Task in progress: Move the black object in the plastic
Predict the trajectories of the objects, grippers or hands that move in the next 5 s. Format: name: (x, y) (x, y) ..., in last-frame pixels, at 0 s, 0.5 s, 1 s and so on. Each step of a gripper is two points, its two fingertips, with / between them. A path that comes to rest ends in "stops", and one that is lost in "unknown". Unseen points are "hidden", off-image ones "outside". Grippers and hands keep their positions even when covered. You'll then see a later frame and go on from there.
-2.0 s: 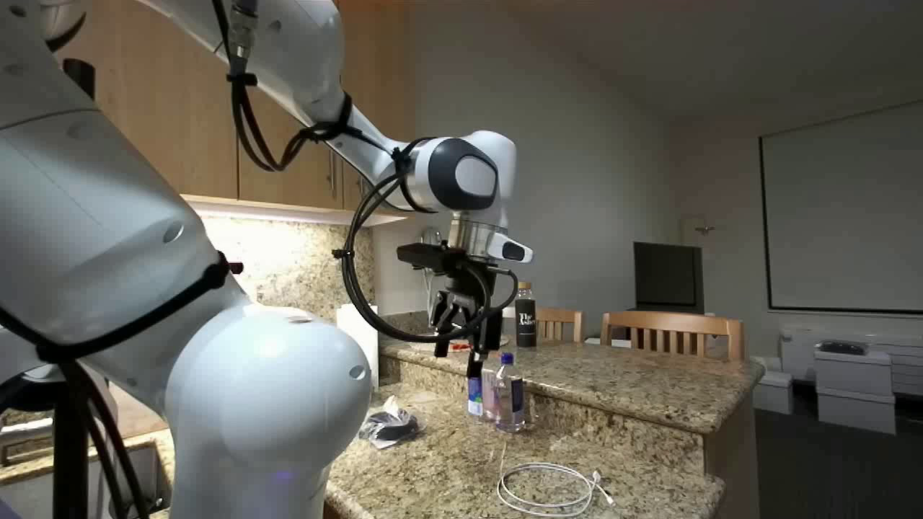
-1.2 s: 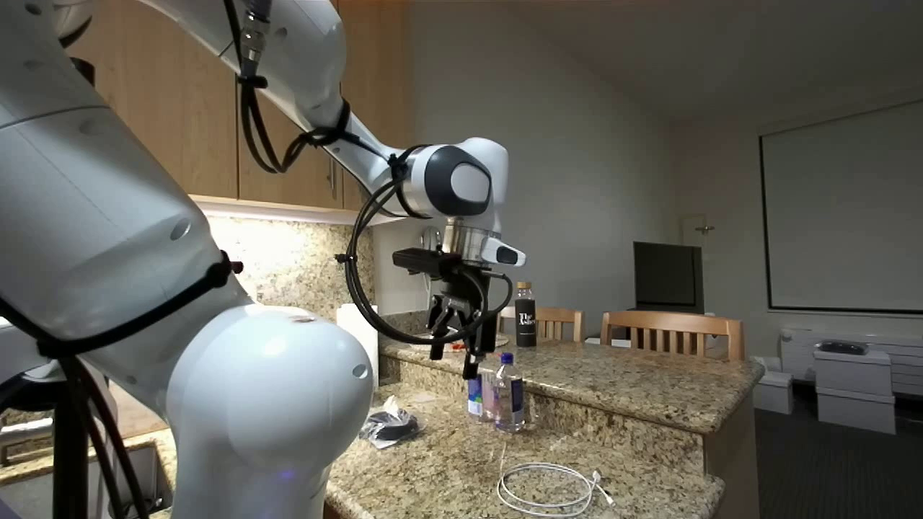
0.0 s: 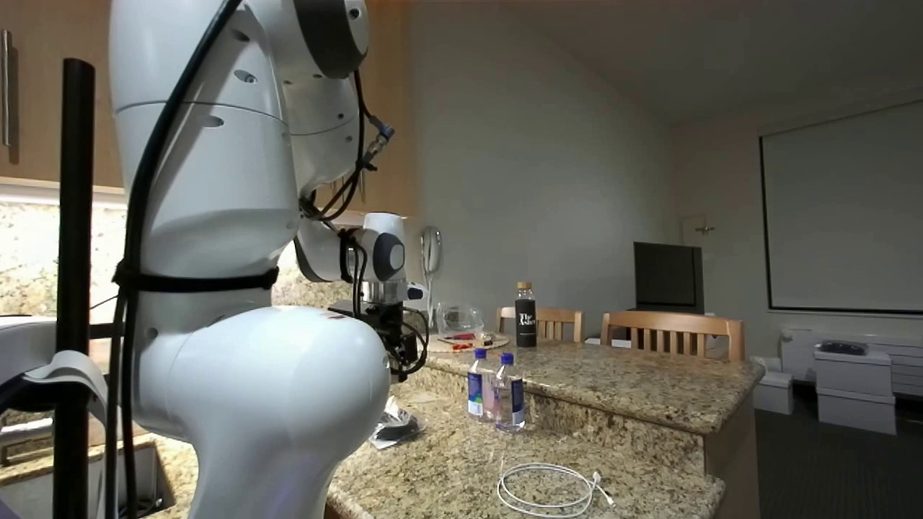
black object in clear plastic bag: (388, 425) (388, 425) (388, 425) (388, 425) (388, 426) (389, 426) (389, 427) (387, 428) (384, 422) (388, 416) (405, 408)
gripper: (401, 380)/(371, 371) (404, 359)/(372, 360) (414, 397)/(383, 394) (414, 419)/(385, 414) (420, 408)/(391, 405) (422, 411)/(393, 408) (419, 428)/(393, 425) (411, 432)/(399, 431) (406, 430)/(399, 429) (405, 413)/(398, 412) (412, 396)/(406, 395)

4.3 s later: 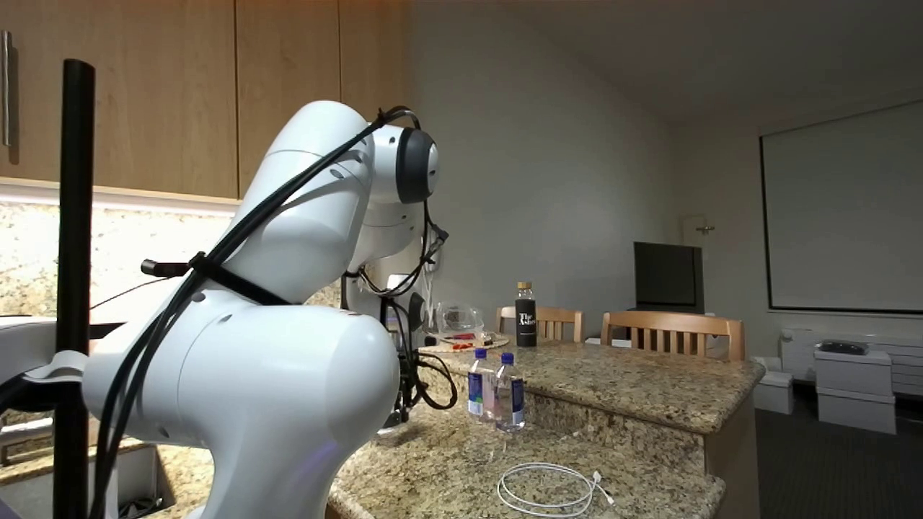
black object in clear plastic bag: (382, 418) (399, 411) (416, 403) (426, 399) (428, 404) (476, 422) (537, 454) (539, 467) (541, 478) (541, 484) (541, 486)
gripper: (405, 420)/(398, 419) (406, 399)/(400, 398) (432, 396)/(425, 396) (451, 400)/(445, 399) (448, 406)/(442, 405) (492, 426)/(487, 425) (558, 463)/(554, 460) (563, 479)/(559, 476) (552, 492)/(550, 487) (544, 509)/(543, 498) (542, 433)/(536, 429)

